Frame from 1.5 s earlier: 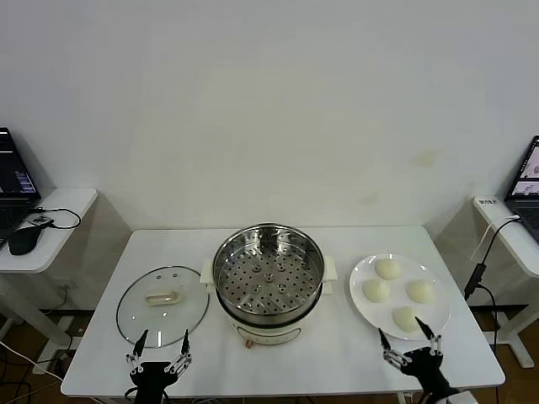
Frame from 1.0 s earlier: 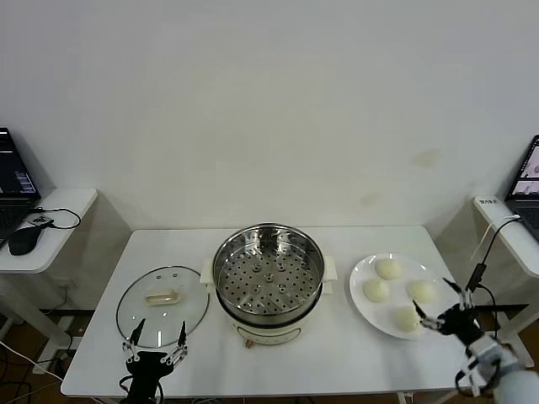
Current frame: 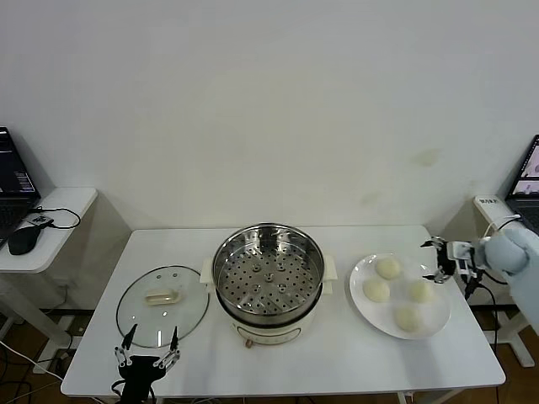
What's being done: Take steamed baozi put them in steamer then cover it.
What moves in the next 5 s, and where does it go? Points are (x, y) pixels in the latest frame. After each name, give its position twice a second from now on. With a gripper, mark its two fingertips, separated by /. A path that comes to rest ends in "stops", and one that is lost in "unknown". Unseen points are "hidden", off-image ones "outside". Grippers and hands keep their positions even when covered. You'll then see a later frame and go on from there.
white baozi: (388, 268) (388, 268) (388, 268) (389, 263) (390, 248) (391, 233) (336, 202) (276, 230) (268, 241) (265, 246) (263, 247)
robot's left gripper: (134, 324)/(174, 327) (127, 324)/(167, 326) (123, 323)/(163, 324) (121, 324)/(161, 325) (122, 320)/(163, 321) (126, 318)/(166, 318) (121, 315)/(161, 315) (115, 314)/(155, 313) (114, 314)/(154, 313) (110, 314)/(151, 313) (112, 309)/(153, 308)
robot's right gripper: (418, 249)/(419, 278) (395, 254)/(401, 281) (389, 256)/(395, 280) (390, 259)/(395, 280) (394, 257)/(399, 276) (387, 219)/(393, 240) (322, 193)/(333, 215) (269, 226)/(285, 243) (259, 241)/(278, 253) (252, 239)/(278, 254) (299, 216)/(320, 241)

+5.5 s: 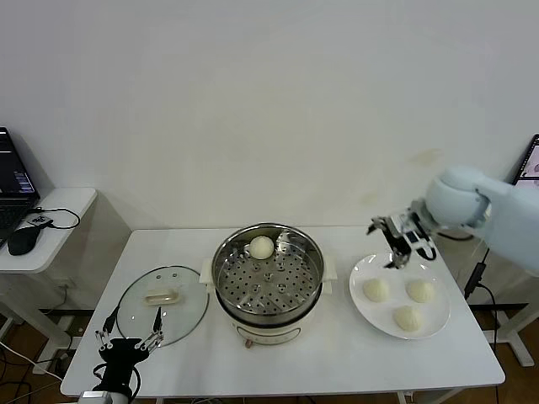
white baozi: (376, 290) (376, 290) (376, 290) (376, 290) (376, 272) (376, 253) (346, 249) (297, 254) (248, 259) (242, 266) (239, 271)
robot's left gripper: (116, 307)/(157, 307) (111, 308)/(152, 308) (107, 309)/(148, 309) (106, 308)/(147, 308) (104, 308)/(146, 308) (109, 305)/(150, 305) (110, 302)/(151, 303) (105, 301)/(147, 301) (101, 300)/(143, 299) stops
robot's right gripper: (373, 241)/(387, 273) (393, 271)/(403, 301) (390, 275)/(397, 304) (380, 278)/(386, 305) (378, 282)/(383, 303) (384, 254)/(388, 276) (333, 215)/(336, 240) (275, 228)/(277, 252) (250, 250)/(251, 274) (242, 257)/(242, 282) (256, 250)/(259, 281)

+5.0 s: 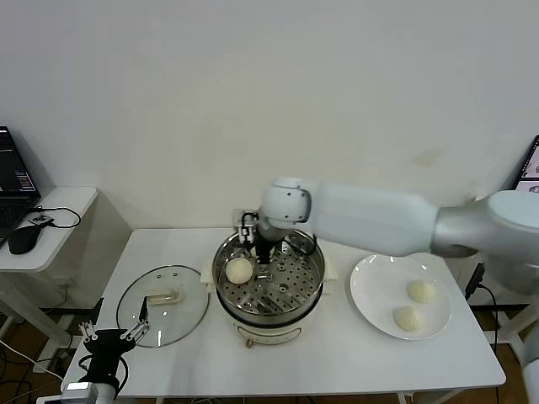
white baozi: (408, 318) (408, 318) (408, 318) (408, 318) (408, 318) (407, 310) (407, 288) (379, 244) (319, 230) (277, 261) (264, 285)
robot's left gripper: (101, 298)/(143, 297) (105, 298)/(147, 298) (108, 302)/(150, 303) (104, 305)/(146, 306) (101, 308)/(143, 308) (101, 308)/(143, 307) (103, 304)/(145, 304) (104, 302)/(146, 302) (99, 304)/(141, 303) (93, 303)/(136, 301) (94, 304)/(136, 301)
robot's right gripper: (256, 250)/(259, 281) (324, 237)/(333, 270) (398, 267)/(409, 300) (417, 296)/(428, 329) (409, 303)/(419, 334) (407, 308)/(413, 332) (408, 292)/(414, 314) (382, 229)/(386, 252) (310, 219)/(319, 243) (267, 256)/(284, 275) (252, 283)/(274, 298)

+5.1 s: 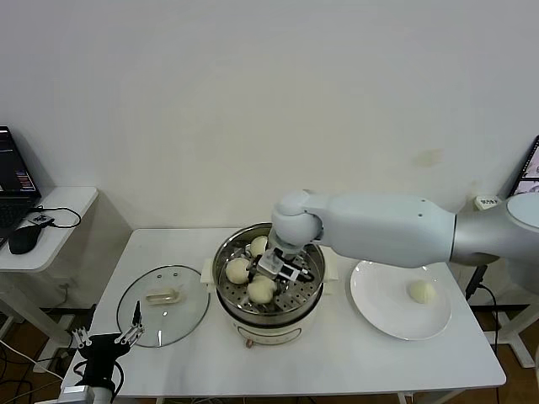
white baozi: (421, 291) (421, 291) (421, 291) (421, 291) (421, 291) (422, 291) (423, 291) (423, 291) (420, 268) (383, 252) (325, 248)
robot's left gripper: (94, 304)/(136, 301) (95, 304)/(138, 301) (91, 297)/(134, 295) (101, 295)/(143, 295) (101, 296)/(143, 297) (96, 299)/(138, 299) (94, 300)/(137, 299) (94, 300)/(137, 300) (96, 297)/(139, 297) stops
robot's right gripper: (252, 286)/(274, 300) (250, 285)/(280, 301) (273, 251)/(299, 275) (358, 233)/(373, 264) (416, 258)/(424, 289) (431, 273)/(437, 302) (423, 280)/(427, 306) (422, 284)/(425, 305) (425, 266)/(428, 287) (383, 219)/(385, 242) (312, 224)/(313, 248)

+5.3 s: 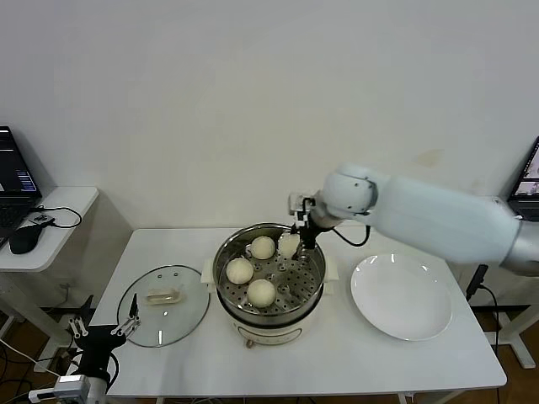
white baozi: (291, 246) (287, 252) (284, 258) stops
robot's left gripper: (91, 295)/(134, 294) (90, 294)/(133, 293) (90, 295)/(132, 293) (93, 294)/(135, 293) (96, 297)/(138, 296) (90, 283)/(131, 290) (119, 281)/(140, 299) (150, 281)/(159, 302) (158, 273)/(165, 294) (159, 268)/(164, 289) (161, 268)/(165, 284)
robot's right gripper: (293, 237)/(294, 261) (285, 250)/(285, 273) (286, 245)/(287, 274) (300, 231)/(295, 263) (324, 214)/(305, 243) (396, 241)/(364, 255) (453, 275)/(414, 279) (482, 292)/(439, 292) (490, 302)/(445, 301) (487, 307)/(443, 306) (480, 309)/(437, 308)

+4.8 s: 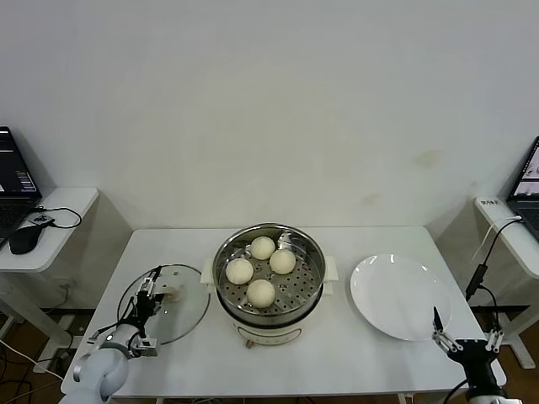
glass lid with cream handle: (163, 305) (163, 303) (145, 291) (158, 269) (184, 256) (230, 258) (261, 262) (270, 265) stops
robot's left gripper: (160, 266)/(165, 286) (162, 273)/(164, 281) (147, 264)/(148, 266) (138, 234)/(139, 236) (179, 223)/(181, 226) (225, 222)/(226, 225) (267, 227)/(268, 229) (274, 232)/(274, 234) stops
robot's right gripper: (483, 308)/(440, 307) (476, 308)/(434, 308) (468, 306)/(426, 306) (455, 304)/(415, 306) (449, 310)/(410, 311) (438, 307)/(400, 310) (431, 310)/(394, 314) (425, 312)/(389, 317) (422, 313)/(387, 318) stops

